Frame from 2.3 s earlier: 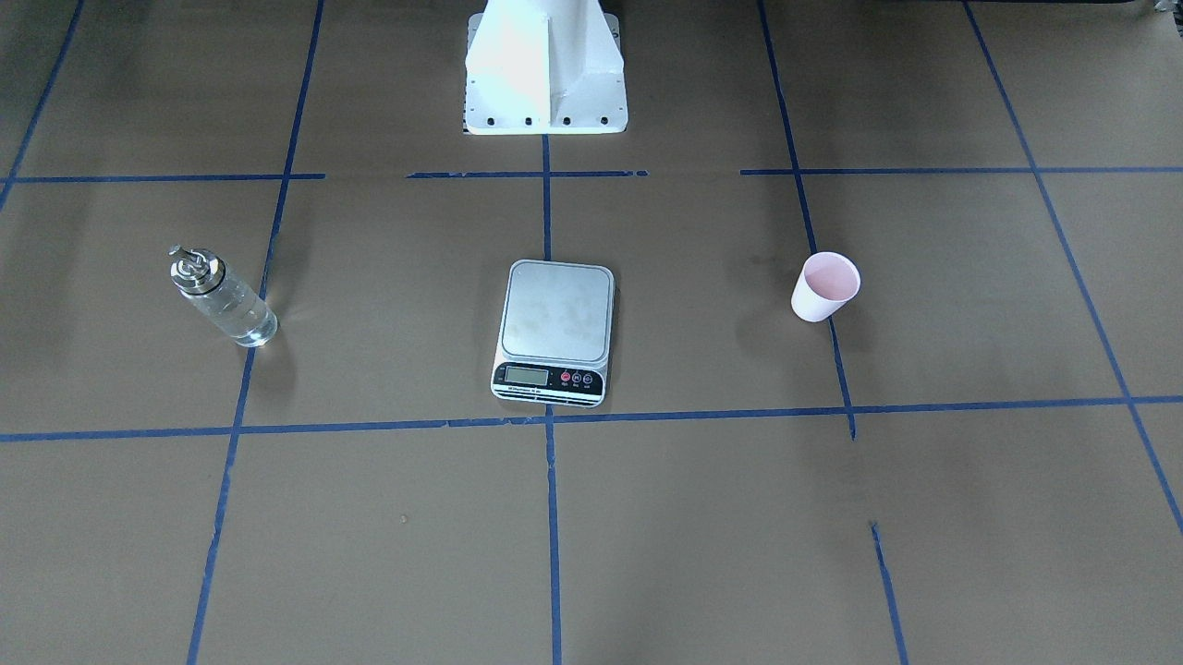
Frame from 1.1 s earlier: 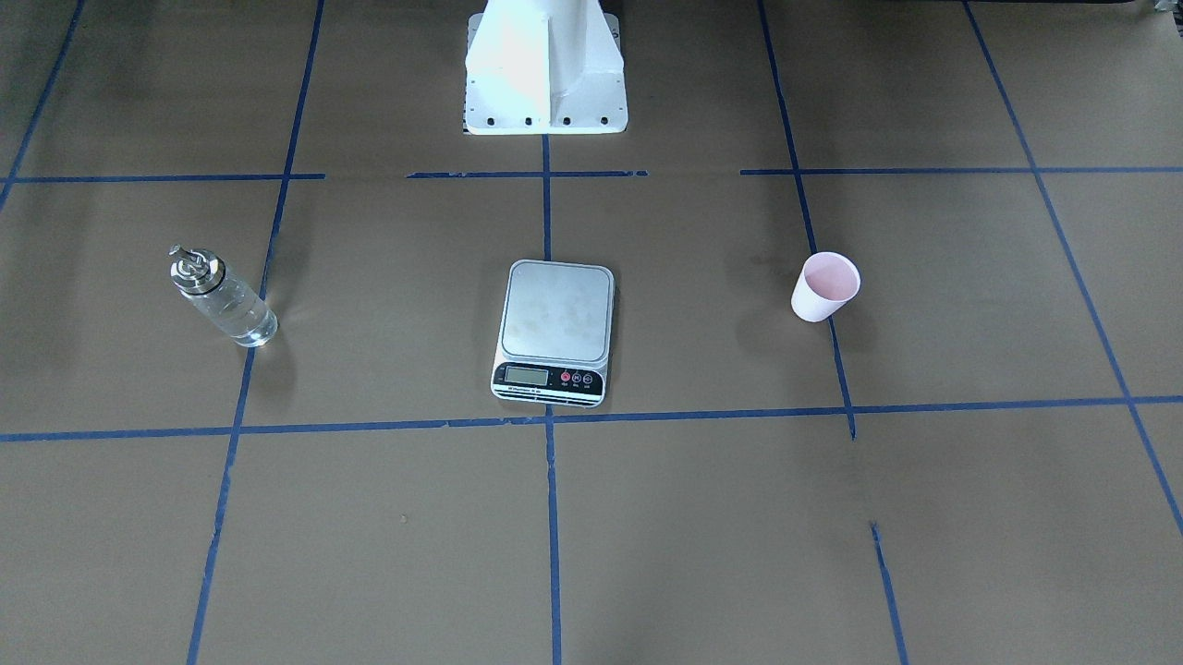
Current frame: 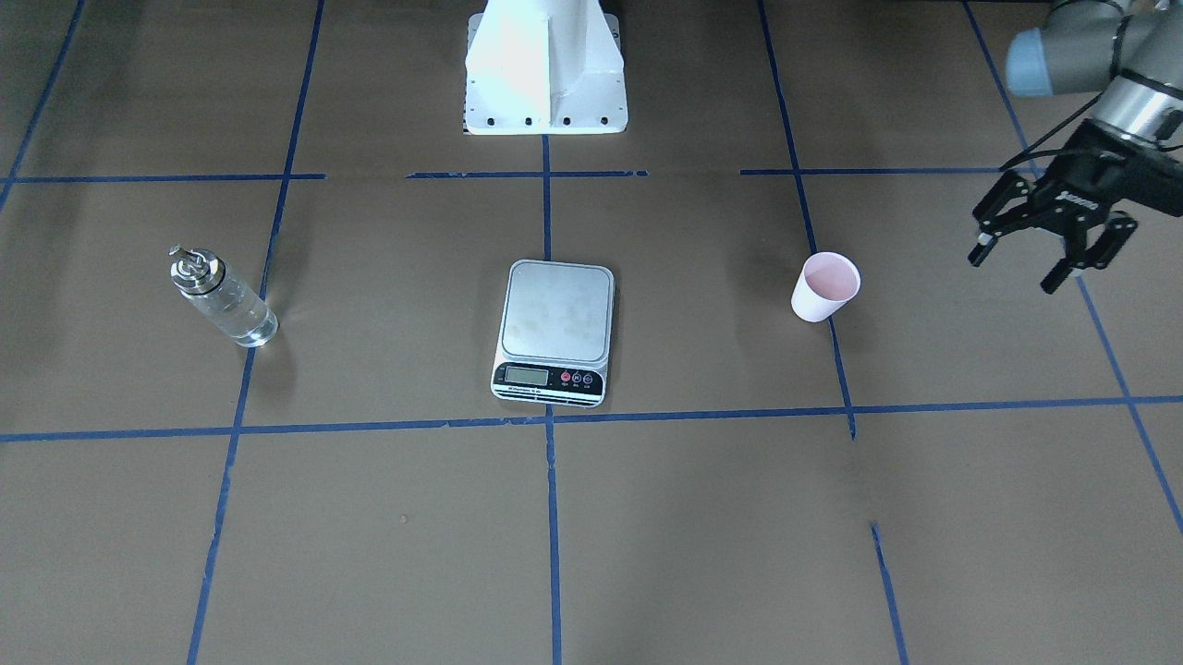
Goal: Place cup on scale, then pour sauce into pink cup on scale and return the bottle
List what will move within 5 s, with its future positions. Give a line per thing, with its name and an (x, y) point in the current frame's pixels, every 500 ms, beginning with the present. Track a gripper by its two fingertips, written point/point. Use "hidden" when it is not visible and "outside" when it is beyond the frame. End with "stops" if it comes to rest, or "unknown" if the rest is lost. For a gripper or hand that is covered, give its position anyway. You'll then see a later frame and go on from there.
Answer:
pink cup: (824, 288) (824, 288) (824, 288) (819, 286) (801, 282) (711, 277) (620, 272) (539, 269) (545, 278) (552, 288) (555, 291)
right gripper: (974, 262)/(1046, 290) (919, 289)/(961, 298) (867, 295)/(905, 301) (847, 290)/(871, 294) (825, 284)/(833, 286) (735, 280)/(743, 281) (644, 275)/(653, 276) (562, 272)/(572, 272) (560, 280)/(585, 280) (559, 287)/(598, 289) (568, 277)/(634, 286)

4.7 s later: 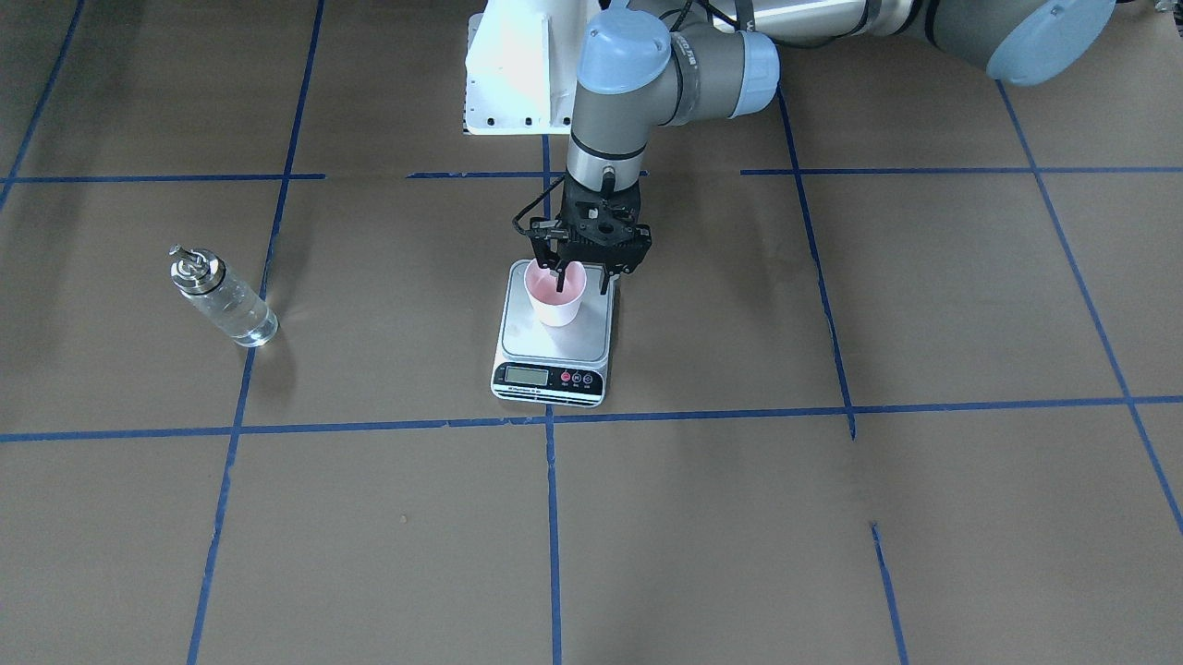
left gripper: outside outside outside (4, 140)/(81, 116) (71, 155)/(151, 138) (128, 181)/(209, 171) (155, 231)/(235, 227) (164, 254)/(244, 251) (171, 274)/(252, 273) (179, 295)/(260, 295) (177, 302)/(257, 302)
right gripper: (558, 290)/(603, 292) (575, 268)/(654, 282) (846, 254)/(902, 272) (1148, 241)/(1173, 263) outside outside outside outside outside outside outside

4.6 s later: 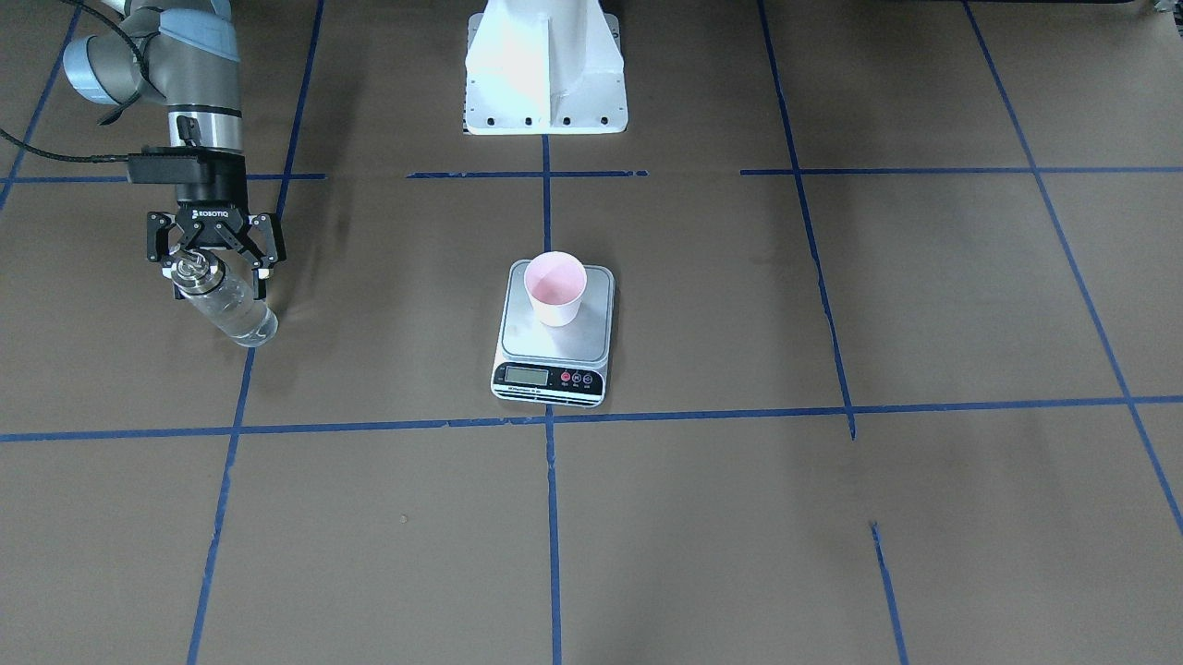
clear bottle with metal spout: (225, 299) (225, 299) (224, 299) (222, 299) (222, 300) (235, 303) (249, 307) (258, 310) (282, 314) (323, 322) (368, 332)
left gripper: (179, 297)/(261, 297) (176, 302)/(257, 303) (174, 307)/(253, 309) (178, 310)/(247, 312) (183, 313)/(244, 314) (196, 317)/(261, 317) (210, 322)/(277, 320) (220, 324)/(292, 324) (249, 329)/(320, 331) (301, 335)/(363, 341) (358, 342)/(407, 351)

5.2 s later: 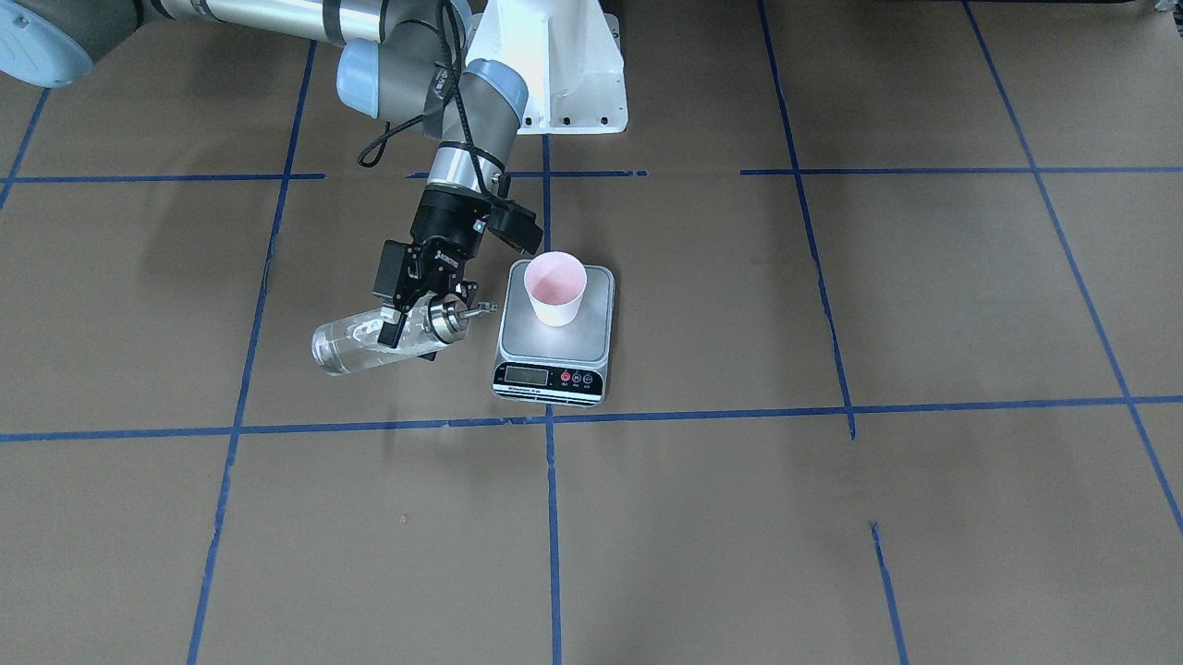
clear bottle with metal spout: (390, 336) (403, 321) (412, 307) (419, 292) (412, 288) stops
left gripper: (386, 345)/(429, 357) (408, 325)/(441, 345) (425, 308)/(448, 332) (441, 291)/(454, 320) (437, 286)/(444, 317) (436, 283)/(440, 314) (439, 280)/(441, 312) (440, 279)/(442, 312) (441, 278)/(443, 311) (441, 277)/(445, 310) (435, 277)/(453, 305)

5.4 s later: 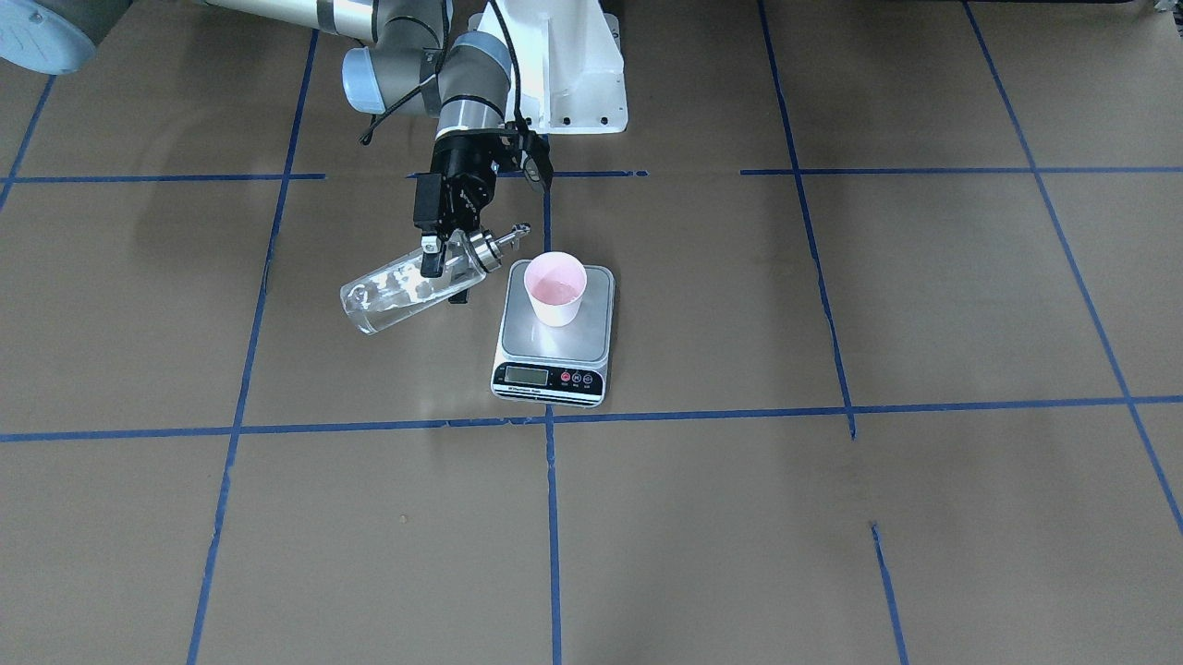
clear bottle with metal spout: (418, 281) (452, 268) (482, 258) (445, 269) (381, 271) (315, 273) (276, 279) (266, 292) (260, 297) (256, 301) (251, 305)
left gripper: (431, 277)/(458, 301) (447, 272)/(492, 281) (459, 269)/(520, 263) (416, 286)/(480, 278) (348, 287)/(412, 282) (280, 288)/(343, 285) (239, 294)/(302, 293) (229, 306)/(290, 308) (223, 311)/(284, 314) (218, 315)/(279, 318) (213, 318)/(274, 321)

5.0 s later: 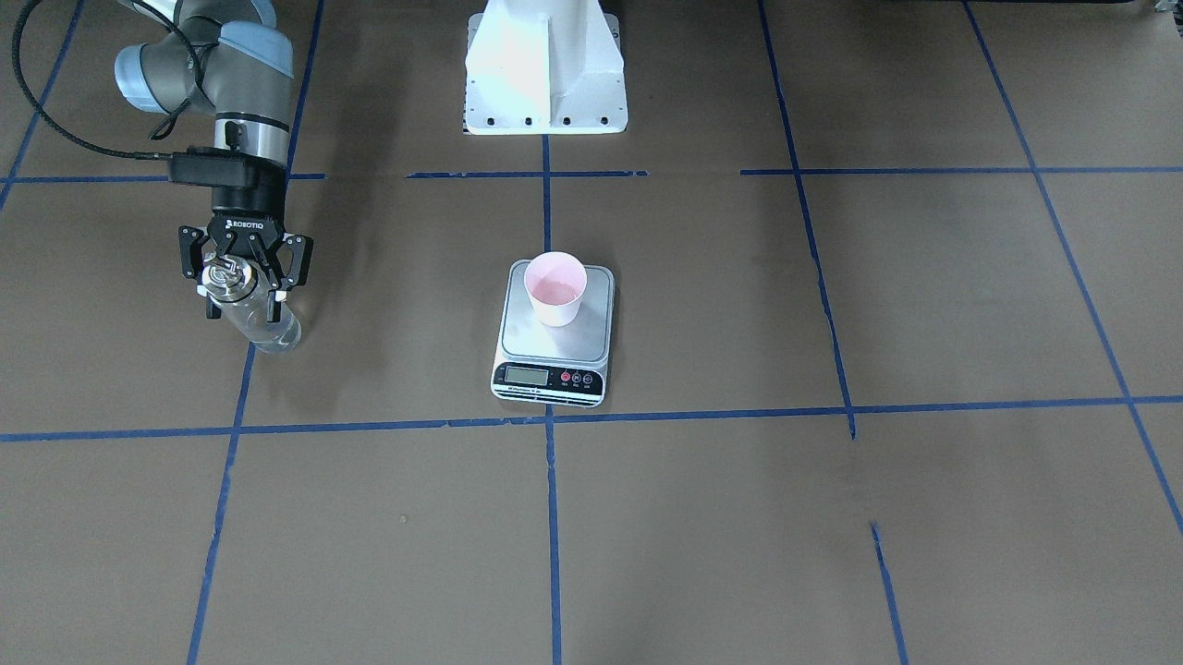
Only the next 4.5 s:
left gripper: (213, 318)/(274, 321) (214, 318)/(275, 321) (214, 318)/(276, 321) (213, 316)/(280, 320) (209, 314)/(281, 318) (205, 310)/(282, 315) (200, 307)/(283, 312) (204, 291)/(289, 297) (193, 279)/(276, 283) (178, 267)/(258, 269)

